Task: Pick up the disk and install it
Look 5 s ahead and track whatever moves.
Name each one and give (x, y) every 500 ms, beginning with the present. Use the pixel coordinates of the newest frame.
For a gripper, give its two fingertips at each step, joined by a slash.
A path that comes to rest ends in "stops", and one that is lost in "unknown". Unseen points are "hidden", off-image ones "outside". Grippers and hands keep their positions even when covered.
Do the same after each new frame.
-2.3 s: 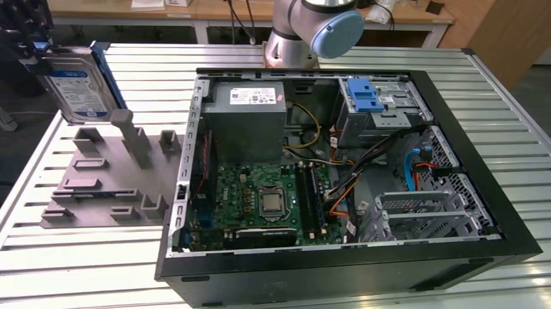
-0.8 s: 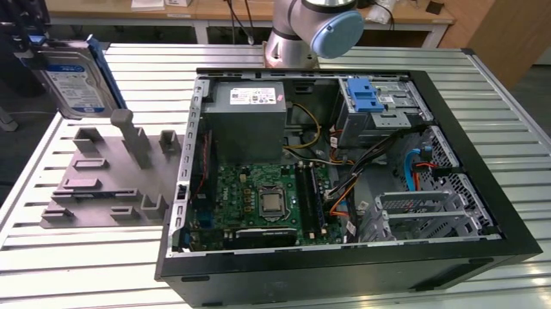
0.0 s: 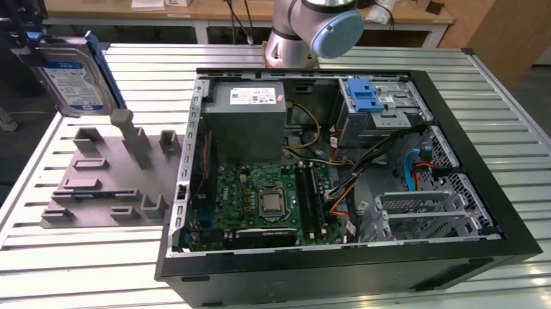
hard disk in blue caddy: (75, 76) (74, 73) (73, 71) (72, 69) (71, 68) (69, 65) (68, 63) (66, 61) (65, 59) (64, 57) (63, 54)
gripper: (49, 56)/(41, 66) (48, 54)/(40, 64) (46, 52)/(38, 62) (45, 49)/(36, 59) (43, 47)/(35, 57) (42, 44)/(33, 54) (40, 42)/(31, 52) (38, 39)/(29, 49) (37, 37)/(28, 47) (36, 35)/(27, 45) (34, 32)/(25, 42)

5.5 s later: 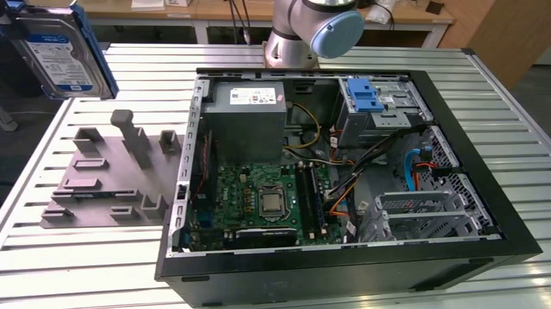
hard disk in blue caddy: (62, 52) (61, 50) (59, 48) (58, 46) (57, 45) (55, 42) (54, 40) (52, 37) (51, 34) (49, 31) (46, 26)
gripper: (33, 30)/(24, 40) (32, 28)/(22, 38) (30, 26)/(21, 35) (29, 23)/(19, 33) (28, 21)/(18, 31) (26, 19)/(17, 28) (24, 15)/(14, 25) (23, 12)/(13, 22) (21, 9)/(10, 19) (18, 5)/(7, 14) outside/(4, 8)

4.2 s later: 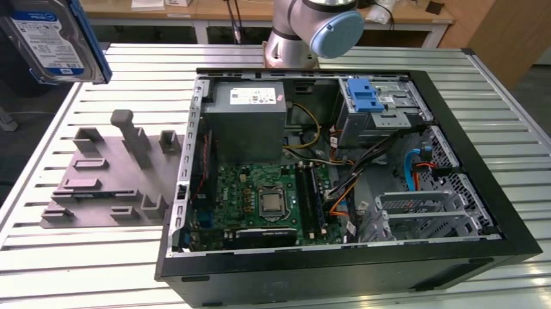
hard disk in blue caddy: (50, 33) (48, 29) (45, 24) (42, 19) (40, 16) (38, 13) (35, 16) (33, 19) (30, 22) (28, 24) (26, 27)
gripper: (20, 8)/(9, 17) (17, 3)/(6, 12) outside/(2, 6) outside outside outside outside outside outside outside outside

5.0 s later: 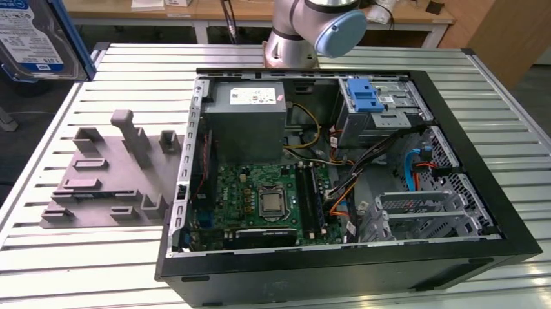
hard disk in blue caddy: (26, 27) (29, 27) (33, 27) (37, 27) (40, 27) (42, 27) (44, 27) (45, 27) (46, 27) stops
gripper: outside outside outside outside outside outside outside outside outside stops

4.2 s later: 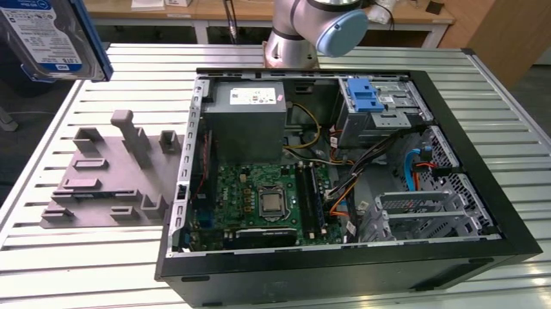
hard disk in blue caddy: (47, 27) (48, 27) (50, 27) (52, 27) (54, 27) (57, 27) (59, 27) (60, 27) (63, 27) (65, 27) (69, 27)
gripper: outside outside outside/(1, 4) outside/(3, 4) outside/(6, 5) outside/(8, 5) outside/(10, 5) outside/(12, 5) outside/(14, 5) outside/(18, 5) outside/(21, 5)

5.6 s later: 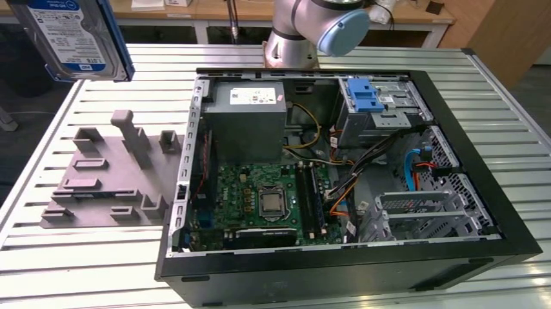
hard disk in blue caddy: (73, 27) (77, 27) (81, 27) (85, 27) (88, 27) (91, 27) (95, 27) (97, 27) (99, 27) stops
gripper: outside/(26, 5) outside/(30, 5) outside/(35, 5) outside/(39, 5) outside/(43, 5) outside/(47, 5) outside/(51, 5) outside/(53, 5) outside/(56, 5) outside/(58, 5) outside/(61, 6)

